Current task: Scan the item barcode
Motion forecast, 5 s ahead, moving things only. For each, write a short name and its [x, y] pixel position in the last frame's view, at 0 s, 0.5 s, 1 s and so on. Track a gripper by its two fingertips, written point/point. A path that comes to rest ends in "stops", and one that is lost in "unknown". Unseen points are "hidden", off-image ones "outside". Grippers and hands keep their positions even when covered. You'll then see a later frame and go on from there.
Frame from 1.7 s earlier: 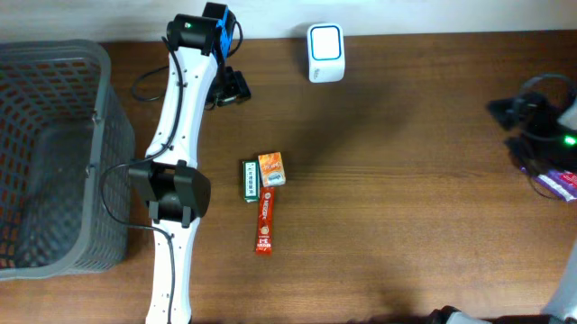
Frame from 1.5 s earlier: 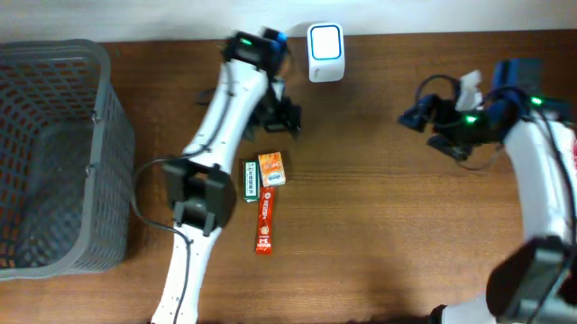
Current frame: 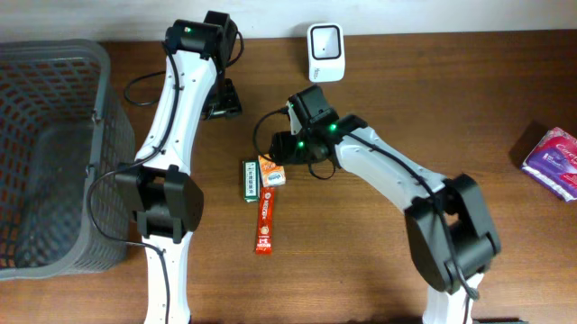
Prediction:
small orange tissue pack: [271, 168] [295, 166] [304, 165] [303, 144] [310, 107] [317, 71] hidden hidden [512, 101] [512, 114] [512, 135]
robot's right gripper: [272, 156]/[294, 155] [287, 166]/[287, 166] [310, 155]/[330, 158] [305, 170]/[305, 170] [303, 129]/[303, 129] [306, 84]/[306, 84] [327, 12]/[328, 11] [328, 39]/[328, 39] [436, 57]/[437, 57] [518, 113]/[523, 116] [440, 94]/[464, 109]

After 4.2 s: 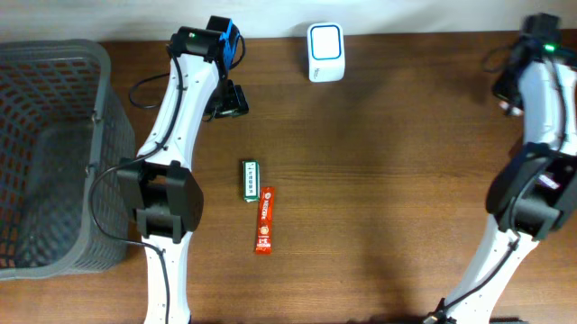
small orange tissue pack: [512, 101] [512, 122] [512, 135] stops
green and white gum pack: [251, 180] [251, 180] [251, 180] [251, 180] [251, 180] [251, 180] [251, 180] [257, 181] [268, 181] [280, 182] [278, 168]
red coffee stick sachet: [264, 221] [264, 221] [264, 221] [264, 221] [264, 221] [264, 221] [264, 221] [266, 222] [270, 224] [274, 226] [276, 228]
robot's left gripper: [191, 125]/[232, 117] [191, 125]/[233, 117] [191, 125]/[233, 117] [191, 125]/[233, 117] [191, 125]/[232, 117] [192, 122]/[234, 113] [192, 123]/[233, 114] [193, 137]/[238, 130] [245, 183]/[269, 177] [273, 176]/[288, 172] [274, 175]/[284, 174]
robot's right gripper: [519, 99]/[520, 99] [529, 121]/[537, 127] [349, 112]/[380, 121] [273, 198]/[311, 190] [326, 215]/[371, 198] [371, 264]/[417, 242] [359, 254]/[405, 234] [358, 171]/[404, 169] [356, 163]/[402, 162] [342, 166]/[385, 166] [340, 176]/[382, 176]

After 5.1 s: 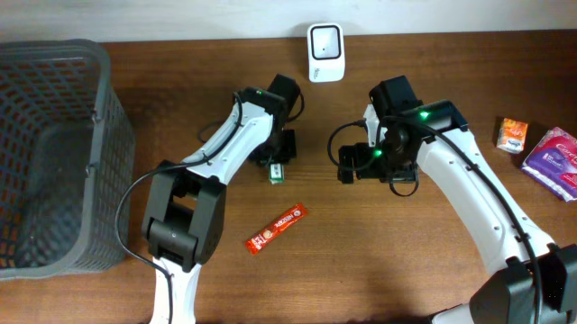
green and white gum pack: [277, 165] [287, 141] hidden [296, 133] [299, 136] [312, 138] [314, 139] [315, 139] [319, 140] stops
robot's left gripper: [271, 165]/[281, 164] [262, 124]/[273, 125] [297, 144]/[317, 152] [277, 132]/[300, 127] [288, 137]/[289, 137] [292, 142]/[312, 141] [304, 139]/[316, 139] [297, 140]/[319, 140] [312, 141]/[312, 141] [238, 129]/[266, 120] [212, 143]/[251, 134]
robot's right gripper: [340, 177]/[383, 177] [407, 166]/[452, 179] [409, 169]/[455, 180] [408, 166]/[453, 177] [407, 165]/[453, 175] [407, 165]/[453, 175] [404, 159]/[449, 170] [404, 158]/[449, 169] [404, 158]/[448, 169] [349, 125]/[357, 127] [310, 144]/[343, 151]

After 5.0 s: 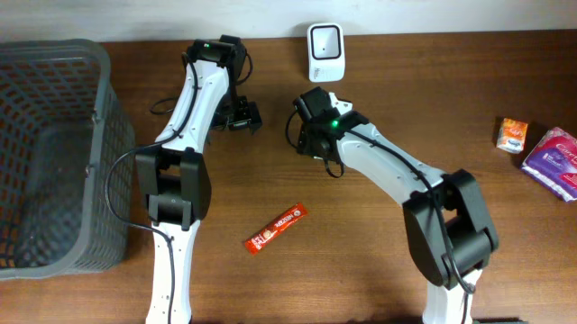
green and white gum pack: [324, 140] hidden [287, 151] [320, 159] [333, 162] [312, 161] [304, 161] [304, 161] [300, 162] [291, 166] [290, 165]
robot's left gripper: [212, 143]/[251, 134] [212, 144]/[251, 135] [210, 143]/[249, 135] [210, 142]/[249, 134] [213, 141]/[252, 133] [213, 141]/[252, 133] [235, 137]/[274, 132] [295, 145]/[297, 145] [308, 157]/[308, 157] [265, 157]/[265, 157] [196, 156]/[234, 146]
robot's right gripper: [310, 144]/[343, 151] [325, 153]/[339, 156] [297, 152]/[306, 155] [325, 168]/[340, 183] [342, 150]/[356, 156] [319, 166]/[320, 167] [383, 135]/[415, 153] [385, 136]/[417, 154] [373, 136]/[405, 151] [373, 147]/[405, 163] [295, 177]/[295, 177]

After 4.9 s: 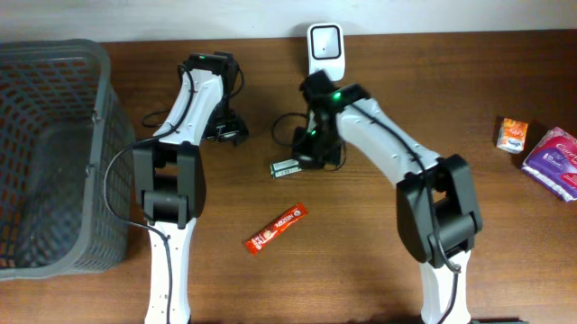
green and white gum pack: [290, 167] [286, 155] [276, 136] [277, 135] [266, 138] [259, 139] [255, 140] [257, 140] hidden hidden [378, 152]
robot's left gripper: [199, 156]/[236, 147] [197, 157]/[234, 147] [236, 137]/[245, 134] [268, 145]/[268, 145] [223, 146]/[223, 146] [212, 146]/[212, 146] [212, 145]/[212, 145] [186, 153]/[221, 136] [177, 157]/[210, 138] stops
robot's right gripper: [300, 168]/[301, 168] [289, 156]/[290, 156] [278, 131]/[280, 131] [291, 133]/[291, 133] [265, 129]/[266, 129] [253, 132]/[253, 132] [273, 141]/[273, 141] [245, 148]/[269, 145] [268, 150]/[272, 150] [396, 164]/[414, 176] [409, 159]/[409, 159]

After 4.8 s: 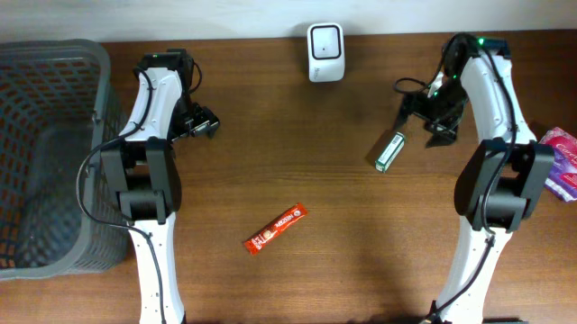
green and white gum pack: [389, 151] [360, 152] [343, 153] [340, 149] [337, 147] [326, 148] [292, 153] [285, 164] [300, 136] [314, 107] [312, 103]
robot's left gripper: [176, 158]/[209, 139] [176, 158]/[210, 139] [296, 140]/[296, 140] [328, 154]/[328, 154] [295, 145]/[306, 142] [230, 119]/[267, 108] [227, 119]/[264, 108] [226, 119]/[263, 108] [226, 119]/[263, 108] [280, 104]/[303, 94] [308, 90]/[316, 84]
robot's right gripper: [395, 131]/[424, 146] [361, 149]/[361, 149] [352, 151]/[352, 151] [340, 148]/[340, 148] [373, 118]/[382, 122] [329, 155]/[331, 155] [297, 161]/[297, 161] [294, 160]/[309, 157] [285, 177]/[300, 169] [320, 118]/[321, 120] [313, 109]/[313, 112]

